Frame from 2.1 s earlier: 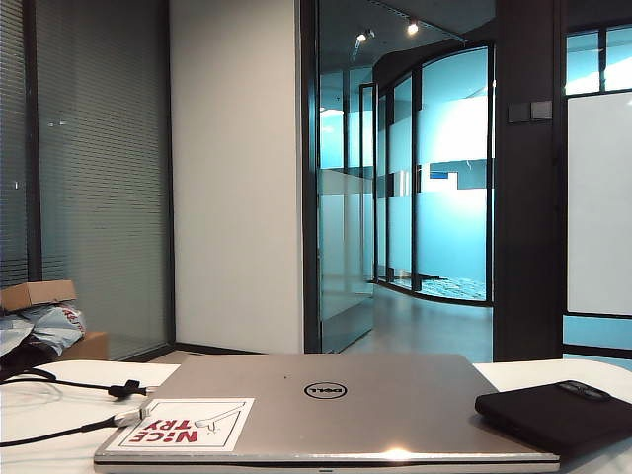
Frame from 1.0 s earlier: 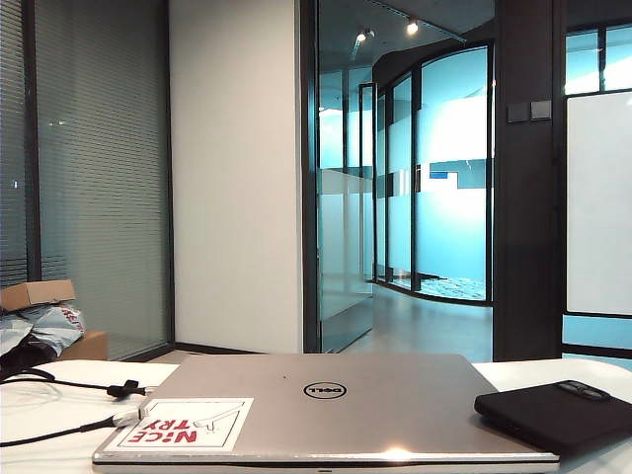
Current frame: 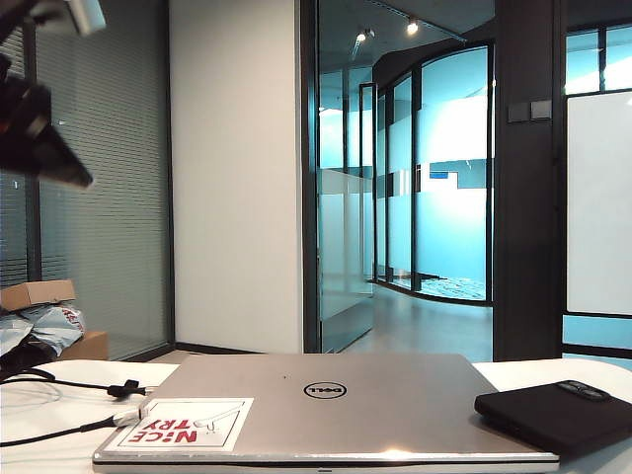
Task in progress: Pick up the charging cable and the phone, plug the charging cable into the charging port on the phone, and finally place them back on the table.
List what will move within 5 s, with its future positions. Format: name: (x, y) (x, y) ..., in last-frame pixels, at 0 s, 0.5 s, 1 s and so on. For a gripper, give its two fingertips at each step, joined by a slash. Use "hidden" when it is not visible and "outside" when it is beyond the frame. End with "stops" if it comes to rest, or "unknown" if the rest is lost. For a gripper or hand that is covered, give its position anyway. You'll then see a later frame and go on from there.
robot's left gripper: (89, 178)/(92, 179) (56, 228)/(67, 293) (56, 299)/(46, 376) (79, 312)/(69, 392) (78, 317)/(71, 396) (82, 331)/(76, 411) (90, 348)/(84, 428) (98, 364)/(92, 444) (101, 384)/(94, 465) (106, 381)/(101, 462) (105, 384)/(100, 461)

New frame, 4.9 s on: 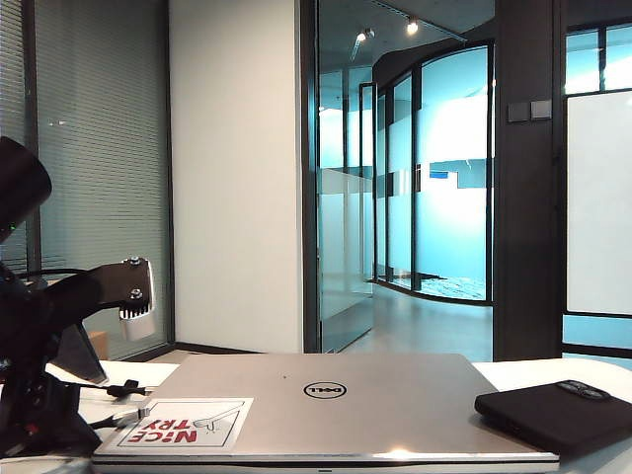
black charging cable with white plug: (84, 429) (84, 429) (84, 429) (84, 429) (84, 429) (84, 429) (84, 429) (84, 429) (84, 429) (85, 423) (89, 371)
robot's left gripper: (105, 384)/(100, 461) (103, 391)/(99, 458) (105, 389)/(99, 458) (105, 389)/(99, 457) (107, 386)/(101, 454) (107, 386)/(102, 453) (106, 390)/(101, 451) (108, 396)/(102, 458) (106, 408)/(101, 456) (104, 431)/(103, 436) (112, 380)/(112, 384)

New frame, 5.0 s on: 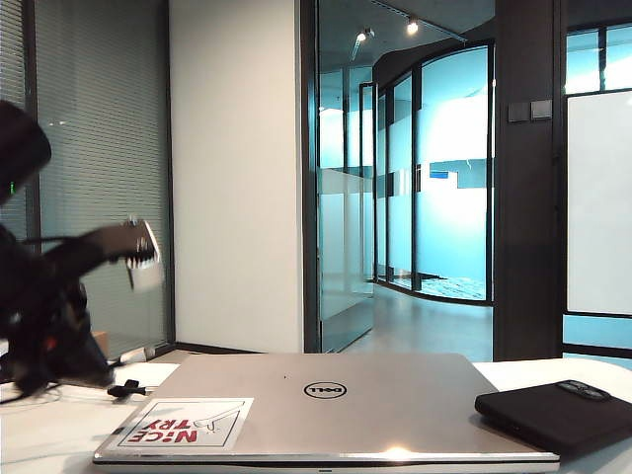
black charging cable with white plug: (87, 375) (113, 313) (150, 290) (155, 292) (157, 292) stops
black phone: (560, 415) (560, 415) (560, 415) (560, 415) (560, 415) (560, 415) (560, 415) (560, 415) (557, 413) (539, 395) (528, 378)
robot's left gripper: (111, 386)/(111, 390) (169, 296)/(172, 297) (263, 238)/(267, 237) (280, 231)/(285, 229) (278, 237)/(283, 236) (281, 233)/(286, 231) stops
robot's right gripper: outside outside (572, 41)/(573, 42) (627, 149)/(628, 150) (620, 210)/outside (609, 277)/outside (586, 340)/outside (576, 377)/outside (553, 368)/(616, 461) (568, 396)/(609, 454) (572, 385)/(577, 392)

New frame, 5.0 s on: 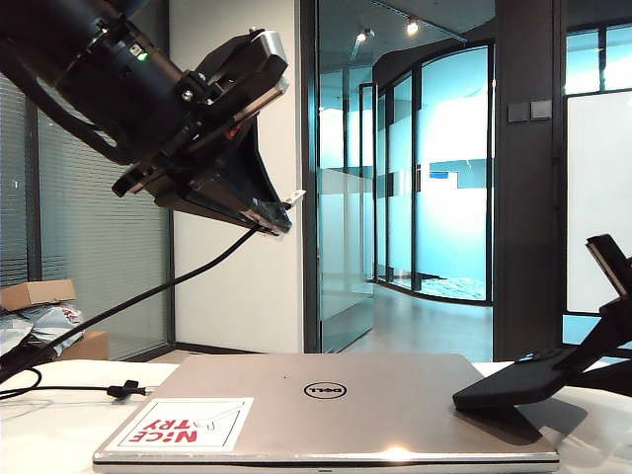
black charging cable with white plug: (159, 288) (159, 288) (159, 288) (159, 288) (159, 288) (159, 288) (158, 293) (171, 317) (183, 338) (187, 339) (188, 336)
black phone: (524, 380) (568, 357) (608, 344) (628, 396) (630, 416) (630, 419) (623, 417) (521, 332) (431, 255) (403, 228) (385, 214)
robot's left gripper: (283, 229)/(288, 227) (283, 229)/(288, 227) (283, 228)/(288, 227) (283, 229)/(288, 227) (283, 229)/(288, 227) (283, 229)/(288, 227) (282, 230)/(287, 228) (301, 268)/(307, 266) (335, 282)/(343, 278) (339, 281)/(347, 276) (359, 253)/(366, 248)
robot's right gripper: (572, 386)/(577, 394) (612, 305)/(620, 310) outside outside outside outside outside (498, 355)/(503, 359) (417, 244)/(420, 249) (392, 219)/(395, 223) (355, 213)/(357, 218)

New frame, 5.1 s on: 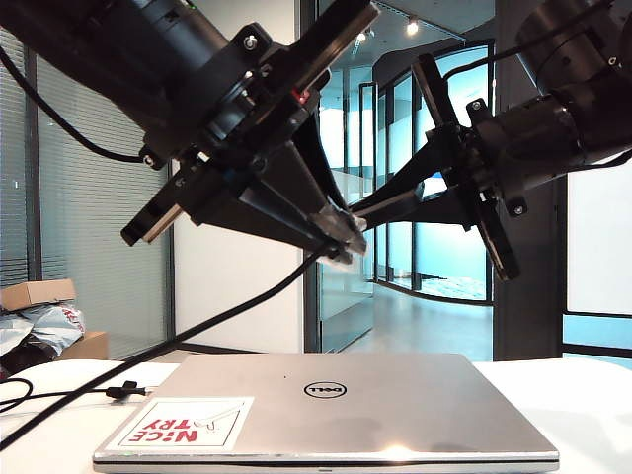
black charging cable with white plug: (189, 335) (189, 362) (190, 359) stops
black phone: (380, 210) (383, 223) (388, 231) (391, 223) (386, 218) (385, 224) (387, 229) (391, 230) (391, 230) (394, 223) (395, 216)
robot's left gripper: (359, 254)/(366, 248) (349, 291)/(357, 286) (356, 282)/(363, 276) (356, 282)/(363, 277) (356, 282)/(363, 277) (356, 282)/(363, 277) (356, 284)/(363, 279) (358, 279)/(365, 274) stops
robot's right gripper: (358, 213)/(360, 218) (362, 226)/(364, 230) (363, 232)/(365, 237) (375, 223)/(377, 228) (367, 217)/(369, 222) (363, 223)/(365, 228) (365, 231)/(367, 236) (367, 233)/(369, 238) (369, 233)/(371, 238) (366, 219)/(368, 224) (379, 223)/(380, 228)

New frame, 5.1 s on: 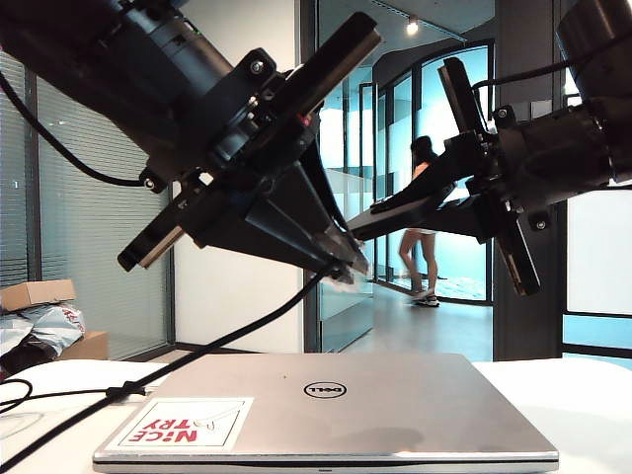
black phone: (396, 214) (401, 222) (400, 224) (399, 224) (398, 225) (397, 228) (393, 233) (393, 228) (393, 225) (395, 226) (398, 229)
robot's right gripper: (377, 215)/(379, 219) (378, 225)/(380, 230) (379, 226)/(381, 230) (377, 224)/(379, 229) (377, 224)/(379, 229) (378, 225)/(380, 230) (375, 231)/(377, 236) (374, 224)/(376, 229) (371, 223)/(373, 228) (371, 221)/(373, 226) (372, 232)/(373, 238)

